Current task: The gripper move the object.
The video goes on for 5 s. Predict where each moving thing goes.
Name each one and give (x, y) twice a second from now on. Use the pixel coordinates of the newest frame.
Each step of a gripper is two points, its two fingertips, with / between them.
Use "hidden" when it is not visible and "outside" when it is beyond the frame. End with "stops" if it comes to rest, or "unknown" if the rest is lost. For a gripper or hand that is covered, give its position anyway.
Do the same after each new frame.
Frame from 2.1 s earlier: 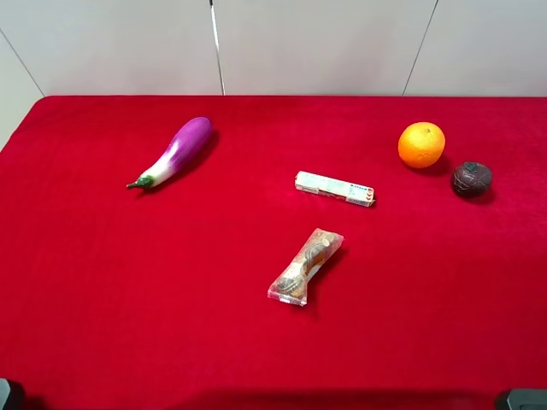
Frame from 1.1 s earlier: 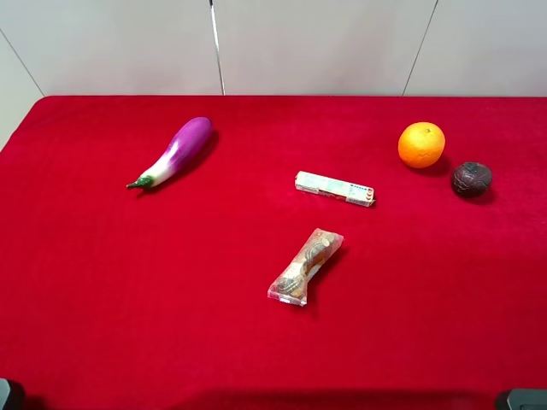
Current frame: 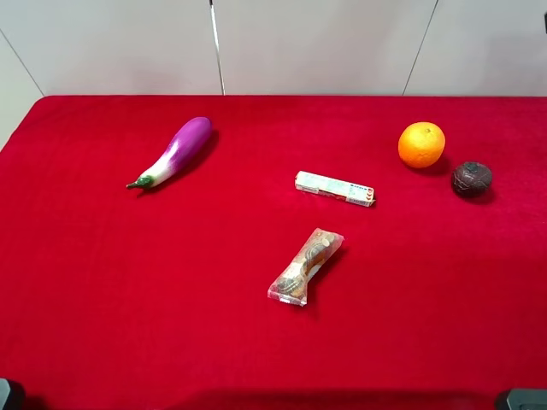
orange: (421, 144) (421, 144) (421, 144) (421, 144) (421, 144) (422, 144) (423, 144) (425, 143) (432, 135) (428, 113) (374, 94)
black robot gripper: outside (488, 43)/(534, 50) (439, 78)/(504, 83) (411, 115)/(466, 119) (400, 125)/(453, 129) (399, 137)/(449, 141) (398, 149)/(445, 153) (398, 158)/(443, 161) (404, 151)/(447, 154) (398, 131)/(440, 132) (347, 115)/(389, 109)

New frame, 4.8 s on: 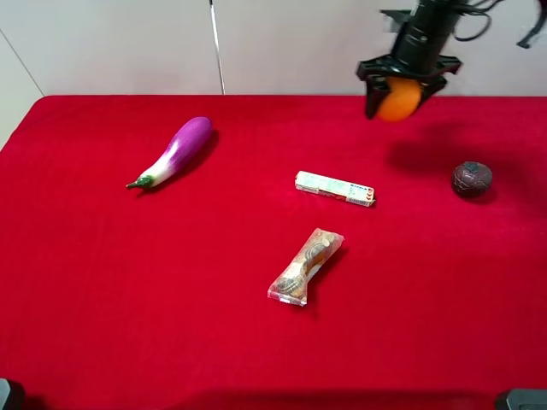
orange: (397, 97) (327, 89) (290, 96) (254, 102) (238, 116) (232, 135) (228, 149) (225, 149) stops
black robot gripper: (369, 117)/(412, 114) (300, 111)/(343, 101) (264, 118)/(306, 106) (228, 124)/(268, 112) (213, 138)/(252, 125) (210, 157)/(248, 143) (209, 172)/(245, 156) (204, 173)/(247, 155) (197, 165)/(244, 148) (196, 156)/(244, 137) (190, 134)/(241, 113)

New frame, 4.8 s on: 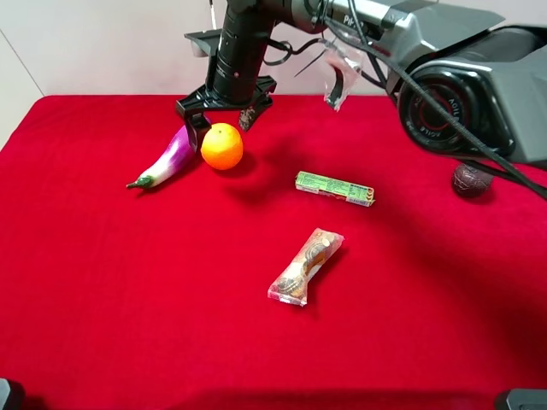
black robot gripper: (196, 151)/(244, 130) (181, 108)/(235, 87) (188, 79)/(246, 55) (243, 96)/(301, 62) (303, 127)/(356, 84) (361, 158)/(407, 107) (418, 188)/(458, 129) (456, 206)/(515, 128) outside outside outside

